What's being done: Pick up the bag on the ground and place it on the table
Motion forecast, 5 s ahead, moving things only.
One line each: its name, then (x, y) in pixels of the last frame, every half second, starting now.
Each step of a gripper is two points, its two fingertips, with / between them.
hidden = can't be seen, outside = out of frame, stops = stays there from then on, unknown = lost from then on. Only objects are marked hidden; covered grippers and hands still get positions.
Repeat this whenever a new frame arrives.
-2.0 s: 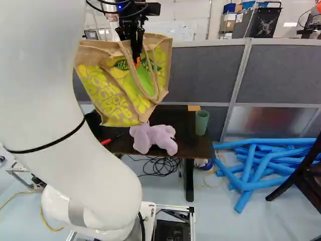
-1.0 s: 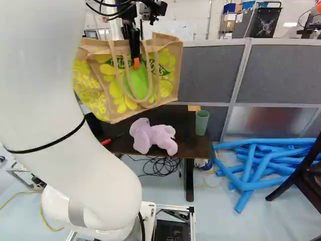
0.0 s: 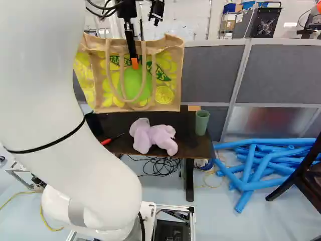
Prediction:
yellow and green burlap tote bag: (129, 75) (131, 76) (131, 77) (135, 76) (139, 75) (144, 74) (148, 72) (151, 75) (155, 78) (156, 82) (157, 87)
black gripper with orange fingertips: (135, 69)/(135, 67) (135, 70)/(136, 68) (135, 71)/(136, 68) (137, 69)/(138, 68) (140, 67)/(141, 66) (144, 66)/(145, 64) (148, 64)/(149, 63) (151, 67)/(152, 65) (154, 71)/(155, 69) (156, 75)/(157, 74) (157, 81)/(158, 79)

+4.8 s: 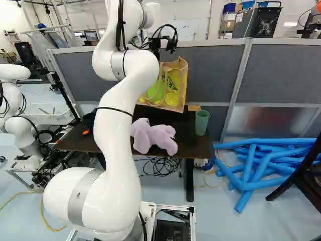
yellow and green burlap tote bag: (156, 84) (157, 90) (158, 95) (158, 98) (158, 99) stops
black gripper with orange fingertips: (156, 78)/(157, 77) (158, 84)/(159, 83) (159, 90)/(160, 88) (159, 95)/(160, 93) (158, 98)/(162, 95) (156, 97)/(162, 94) (154, 95)/(162, 92) (153, 89)/(161, 86) (152, 85)/(161, 82) (152, 83)/(160, 80) (151, 81)/(160, 78)

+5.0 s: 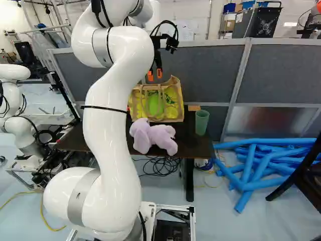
yellow and green burlap tote bag: (156, 100) (157, 98) (157, 96) (158, 93) (160, 89) (161, 85) stops
black gripper with orange fingertips: (151, 81)/(160, 78) (151, 81)/(160, 78) (151, 81)/(160, 78) (151, 81)/(160, 78) (151, 81)/(160, 78) (151, 81)/(160, 78) (151, 81)/(160, 78) (151, 82)/(160, 78) (153, 85)/(159, 79) (154, 88)/(158, 81) (157, 91)/(157, 83)

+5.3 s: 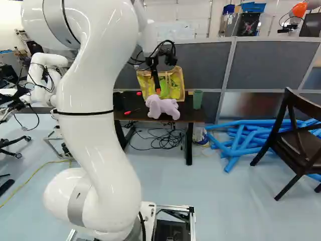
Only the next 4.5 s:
black gripper with orange fingertips: (159, 94)/(157, 86) (161, 98)/(159, 90) (164, 102)/(159, 94) (166, 106)/(160, 99) (166, 110)/(160, 104) (166, 113)/(160, 109) (165, 116)/(160, 113) (165, 117)/(159, 115) stops

